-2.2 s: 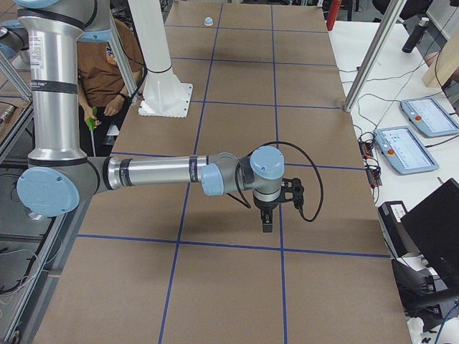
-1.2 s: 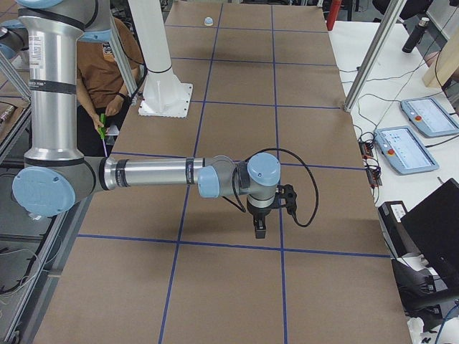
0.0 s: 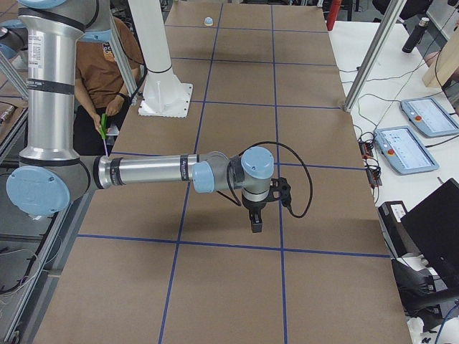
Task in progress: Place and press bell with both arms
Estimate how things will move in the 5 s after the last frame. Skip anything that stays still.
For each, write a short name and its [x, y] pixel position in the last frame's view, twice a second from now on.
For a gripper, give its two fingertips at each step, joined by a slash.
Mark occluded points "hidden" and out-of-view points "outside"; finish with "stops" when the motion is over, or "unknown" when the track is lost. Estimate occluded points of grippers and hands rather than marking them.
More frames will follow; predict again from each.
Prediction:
robot's left gripper: [242, 1]/[241, 6] [231, 9]/[229, 15] [220, 14]/[218, 19] [216, 21]/[211, 25] [213, 21]/[209, 26] [208, 21]/[205, 26] [205, 20]/[202, 25] [204, 21]/[202, 27] [204, 22]/[201, 28] stops
robot's right gripper: [251, 205]/[255, 229] [248, 199]/[252, 223] [248, 195]/[252, 219] [249, 189]/[255, 211] stops

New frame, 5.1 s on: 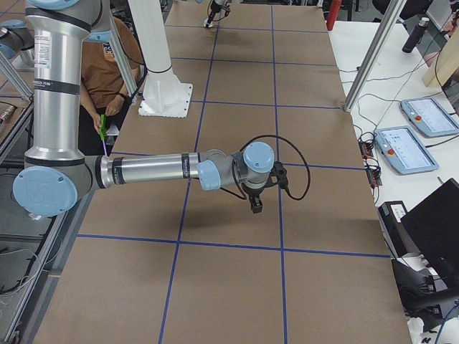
small blue and white bell: [208, 24] [217, 29] [226, 47] [235, 71] [240, 89] [242, 99] [241, 100] stops
robot's left gripper: [203, 25]/[201, 29] [208, 30]/[207, 33] [224, 42]/[223, 47] [231, 71]/[231, 77] [236, 91]/[237, 98] [236, 99]/[237, 106] [236, 99]/[237, 107] [236, 100]/[237, 107] [235, 100]/[236, 108] [235, 100]/[235, 109] [239, 96]/[240, 107]
robot's right gripper: [247, 185]/[254, 207] [247, 186]/[253, 207] [247, 185]/[254, 207] [248, 184]/[255, 206] [248, 184]/[255, 206] [248, 184]/[254, 206] [247, 184]/[254, 206] [247, 184]/[254, 206] [247, 184]/[254, 206] [247, 184]/[254, 206] [253, 176]/[259, 197]

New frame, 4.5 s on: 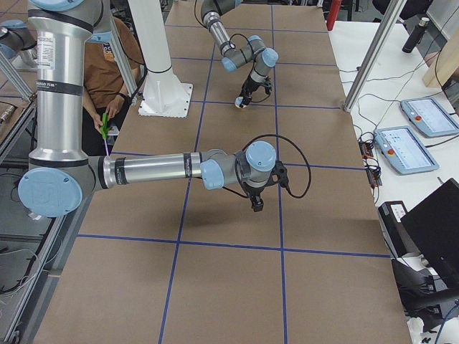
robot's left gripper: [235, 101]/[235, 108] [238, 97]/[239, 107] [249, 79]/[251, 88] [248, 57]/[249, 63] [248, 42]/[248, 48] [249, 40]/[249, 45] [249, 39]/[249, 45] [249, 38]/[248, 44] [249, 38]/[248, 44] [250, 37]/[249, 42] [251, 28]/[249, 33]
robot's right gripper: [247, 184]/[254, 206] [252, 177]/[258, 199] [262, 147]/[266, 165] [254, 111]/[254, 125] [242, 98]/[242, 104] [239, 97]/[239, 97] [239, 97]/[239, 97] [240, 99]/[240, 99] [240, 97]/[240, 97] [246, 111]/[246, 111] [262, 152]/[262, 152]

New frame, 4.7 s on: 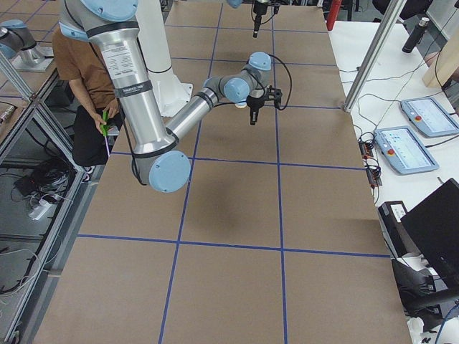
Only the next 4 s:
robot's left gripper: [250, 35]/[249, 40] [251, 21]/[248, 26] [252, 3]/[247, 8] outside/[246, 2] stops
robot's right gripper: [253, 127]/[253, 127] [267, 174]/[267, 174] [267, 209]/[268, 210] [263, 208]/[266, 222] [262, 201]/[267, 225] [264, 198]/[269, 222] stops

